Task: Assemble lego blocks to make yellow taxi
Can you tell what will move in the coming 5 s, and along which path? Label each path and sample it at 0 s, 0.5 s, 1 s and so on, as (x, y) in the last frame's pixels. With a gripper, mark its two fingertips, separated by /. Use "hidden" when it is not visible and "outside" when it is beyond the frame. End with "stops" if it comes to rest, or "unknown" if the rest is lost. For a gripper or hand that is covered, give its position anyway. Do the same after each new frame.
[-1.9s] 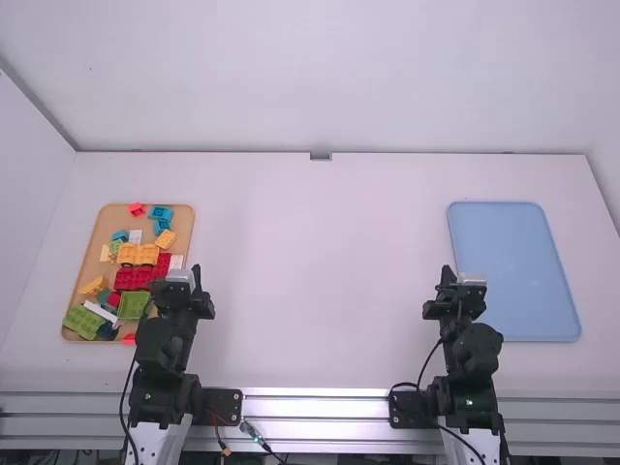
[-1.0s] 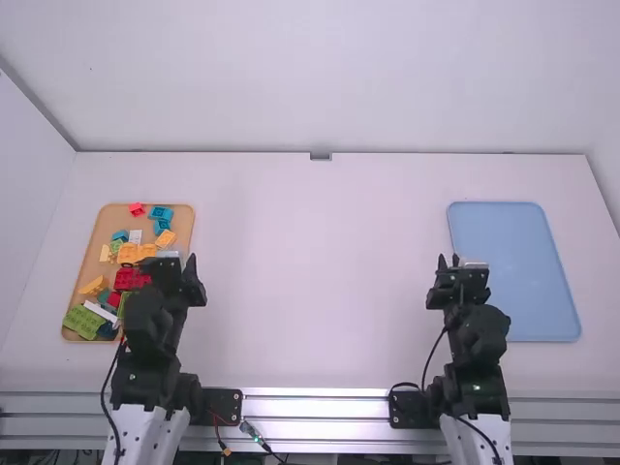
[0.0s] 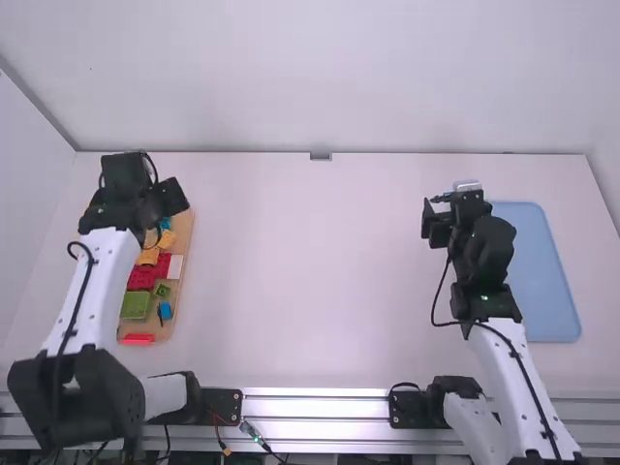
robot's left gripper: (146, 207)/(178, 193) (117, 237)/(145, 208) (127, 249)/(151, 218) (132, 257)/(151, 227) (138, 263)/(151, 231) (142, 263)/(152, 235) (145, 266)/(155, 238) (145, 268)/(152, 247) (144, 270)/(151, 251) (146, 230)/(158, 211) (221, 209)/(242, 206)
robot's right gripper: (426, 199)/(464, 194) (416, 183)/(461, 173) (407, 183)/(452, 172) stops

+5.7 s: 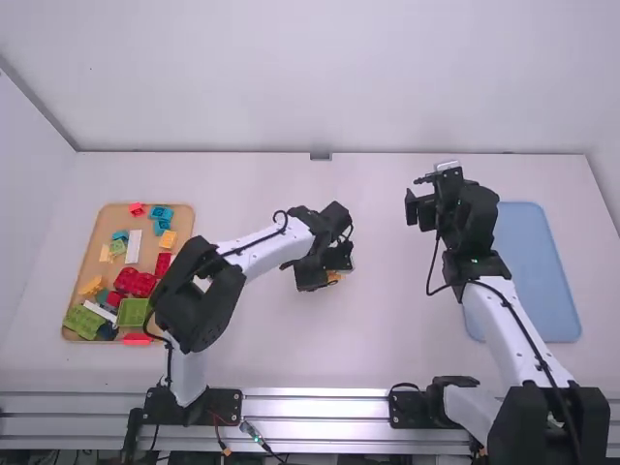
robot's left gripper: (306, 267)/(310, 288) (305, 270)/(305, 291) (298, 260)/(296, 296) (245, 220)/(258, 252) (137, 217)/(172, 228) (75, 244)/(117, 238) (86, 252)/(115, 249) (92, 259)/(115, 257) (99, 263)/(119, 261) (105, 262)/(114, 261) (107, 263)/(114, 262)
robot's right gripper: (408, 190)/(452, 179) (408, 190)/(452, 179) (408, 190)/(452, 179) (408, 190)/(452, 179) (408, 189)/(452, 178) (409, 187)/(453, 176) (409, 187)/(453, 176) (408, 187)/(453, 176) (408, 187)/(453, 176) (408, 189)/(452, 178) (401, 180)/(446, 165)

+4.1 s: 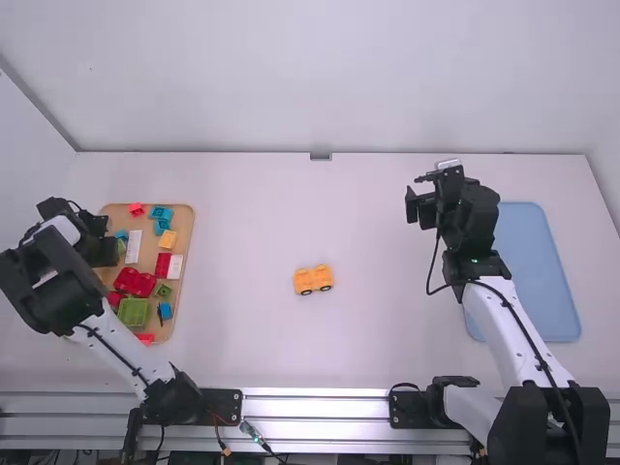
small yellow lego brick: hidden hidden hidden hidden hidden (305, 181) (308, 173) (307, 169) (317, 176) (341, 193) (360, 216)
robot's left gripper: (100, 261)/(117, 260) (107, 262)/(113, 261) (105, 261)/(112, 260) (140, 200)/(147, 201) (269, 188)/(274, 193) (306, 184)/(311, 189) (307, 177)/(313, 182) (308, 175)/(313, 179) (309, 176)/(315, 180) (297, 176)/(327, 197) (258, 191)/(290, 208)
robot's right gripper: (409, 187)/(453, 176) (408, 189)/(452, 178) (397, 179)/(441, 162) (385, 169)/(424, 155) (327, 182)/(346, 169) (312, 188)/(325, 174) (299, 180)/(310, 169) (301, 176)/(310, 167) (303, 173)/(309, 168) (305, 171)/(310, 167) (357, 207)/(365, 206)

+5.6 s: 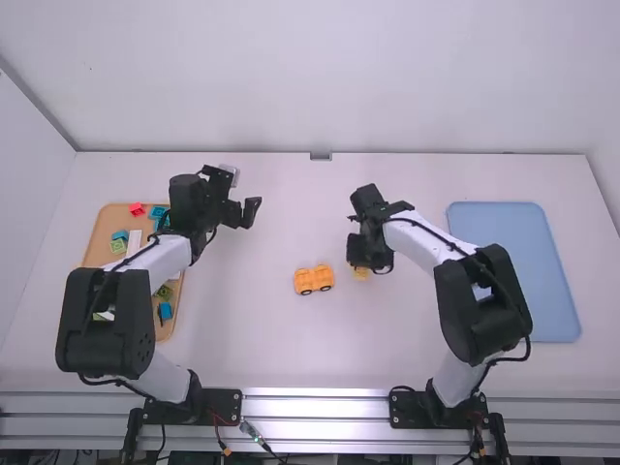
robot's left gripper: (227, 187)/(260, 199) (228, 189)/(261, 200) (228, 189)/(261, 200) (228, 190)/(261, 201) (228, 190)/(261, 201) (228, 190)/(261, 201) (228, 188)/(260, 199) (214, 190)/(249, 199) (241, 205)/(268, 223) (296, 235)/(300, 275) (298, 250)/(304, 287)
robot's right gripper: (355, 263)/(364, 264) (361, 254)/(367, 262) (363, 264)/(365, 273) (363, 268)/(364, 277) (364, 257)/(366, 289) (364, 256)/(373, 291) (364, 200)/(398, 218) (415, 197)/(454, 187) (389, 231)/(404, 201) (358, 267)/(359, 231) (356, 286)/(356, 256)

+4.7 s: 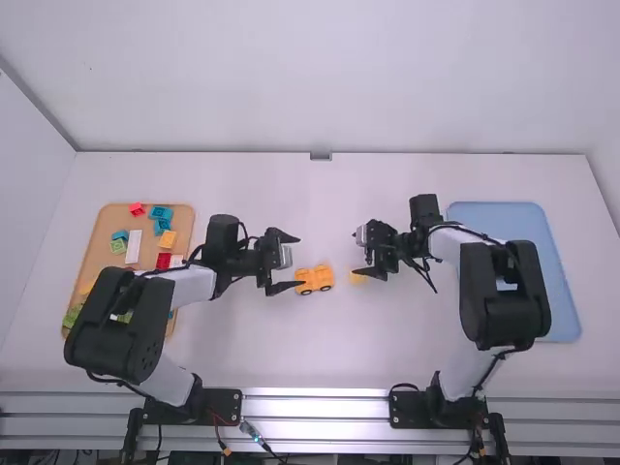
yellow lego car base with wheels: (314, 279) (314, 279) (314, 279) (314, 279) (314, 279) (318, 275) (319, 273) stops
small yellow lego brick: (359, 275) (359, 275) (360, 273) (360, 274) (359, 276) (351, 270) (341, 263) (337, 263) (332, 263) (335, 265) (334, 268)
robot's left gripper: (299, 241)/(304, 281) (300, 254)/(306, 290) (305, 254)/(310, 289) (304, 259)/(309, 295) (308, 261)/(313, 296) (316, 264)/(317, 281) (317, 259)/(317, 285) (318, 266)/(317, 287) (318, 260)/(320, 280) (320, 265)/(320, 285) (320, 265)/(321, 286)
robot's right gripper: (353, 271)/(354, 237) (359, 282)/(358, 257) (354, 283)/(352, 268) (357, 281)/(356, 266) (356, 280)/(356, 271) (348, 275)/(347, 266) (342, 262)/(341, 253) (342, 262)/(342, 253) (333, 268)/(333, 259) (334, 271)/(335, 262) (333, 274)/(334, 265)

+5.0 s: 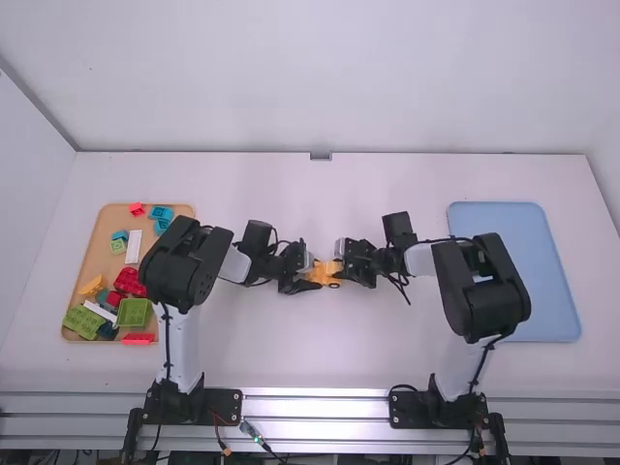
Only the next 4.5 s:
robot's right gripper: (333, 274)/(334, 265) (334, 274)/(335, 265) (334, 278)/(335, 269) (333, 276)/(334, 267) (334, 275)/(334, 266) (334, 275)/(335, 266) (334, 278)/(335, 262) (333, 259)/(333, 257) (334, 268)/(334, 268) (333, 269)/(333, 269)

